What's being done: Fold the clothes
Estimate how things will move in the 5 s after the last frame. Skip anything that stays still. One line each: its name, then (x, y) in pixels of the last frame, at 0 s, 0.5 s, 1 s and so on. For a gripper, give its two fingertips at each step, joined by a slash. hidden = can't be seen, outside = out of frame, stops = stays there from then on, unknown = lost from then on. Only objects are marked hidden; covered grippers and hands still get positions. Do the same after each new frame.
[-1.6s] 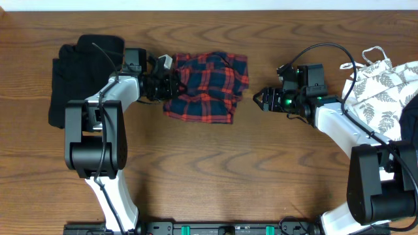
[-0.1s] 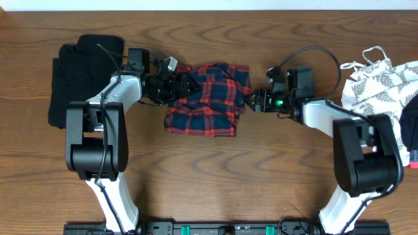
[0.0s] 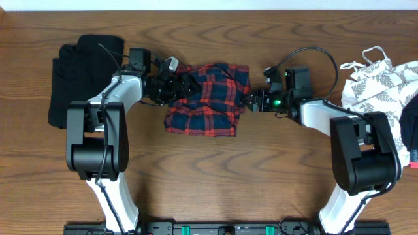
robot's right gripper: (242, 100)/(255, 100) (240, 99)/(250, 100) (262, 96)/(262, 96) (254, 98)/(255, 98) (234, 103)/(234, 103) (226, 102)/(227, 102) (223, 110)/(224, 110) (229, 107)/(234, 107) (242, 89)/(246, 90) (226, 96)/(227, 95) (236, 105)/(237, 105)

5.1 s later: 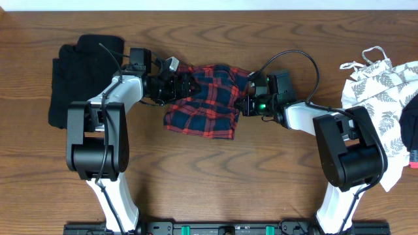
red and navy plaid garment: (207, 101) (208, 102) (208, 103) (204, 99) (176, 82) (141, 72) (100, 57) (86, 63) (85, 71) (83, 76) (80, 79)
robot's left gripper: (183, 93)/(201, 90) (187, 93)/(205, 91) (201, 101)/(209, 101) (201, 99)/(203, 99) (175, 73)/(177, 73) (138, 71)/(140, 71) (85, 46)/(87, 46) (71, 57)/(72, 56) (73, 65)/(74, 64) (44, 72)/(70, 63) (9, 76)/(39, 61)
robot's right gripper: (236, 105)/(236, 105) (232, 105)/(234, 105) (231, 106)/(233, 106) (230, 107)/(231, 107) (235, 97)/(236, 97) (244, 91)/(245, 91) (249, 94)/(249, 94) (249, 95)/(249, 95) (249, 96)/(250, 96) stops

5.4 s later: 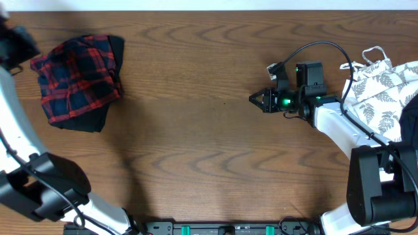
robot's left gripper: (26, 37)/(27, 36) (61, 51)/(62, 51) (57, 48)/(57, 48) (33, 30)/(34, 29) (51, 47)/(52, 47) (65, 64)/(65, 64) (65, 61)/(65, 61) (48, 61)/(69, 54) (53, 94)/(86, 81) (84, 119)/(113, 104) (82, 126)/(124, 124)
robot's right gripper: (251, 99)/(251, 99) (251, 99)/(252, 99) (253, 104)/(254, 104) (257, 103)/(258, 103) (257, 103)/(258, 103) (257, 104)/(258, 104) (258, 105)/(259, 106) (258, 105)/(260, 106) (276, 107)/(285, 108) (293, 93)/(326, 95) (315, 122)/(353, 128)

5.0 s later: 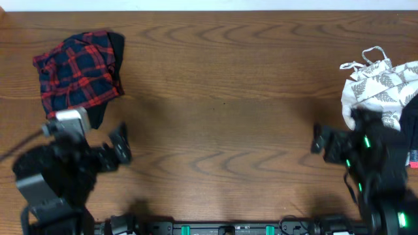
robot's left gripper: (82, 126)/(124, 124) (109, 147)/(145, 147) (111, 149)/(146, 149) (111, 149)/(146, 149) (111, 149)/(146, 149) (111, 149)/(146, 149) (111, 149)/(146, 149) (116, 148)/(151, 151) (120, 134)/(157, 142) (120, 127)/(157, 135) (122, 131)/(158, 138)
robot's right gripper: (315, 122)/(353, 128) (319, 151)/(354, 159) (318, 154)/(353, 164) (318, 160)/(353, 169) (319, 138)/(355, 142) (307, 130)/(341, 132) stops

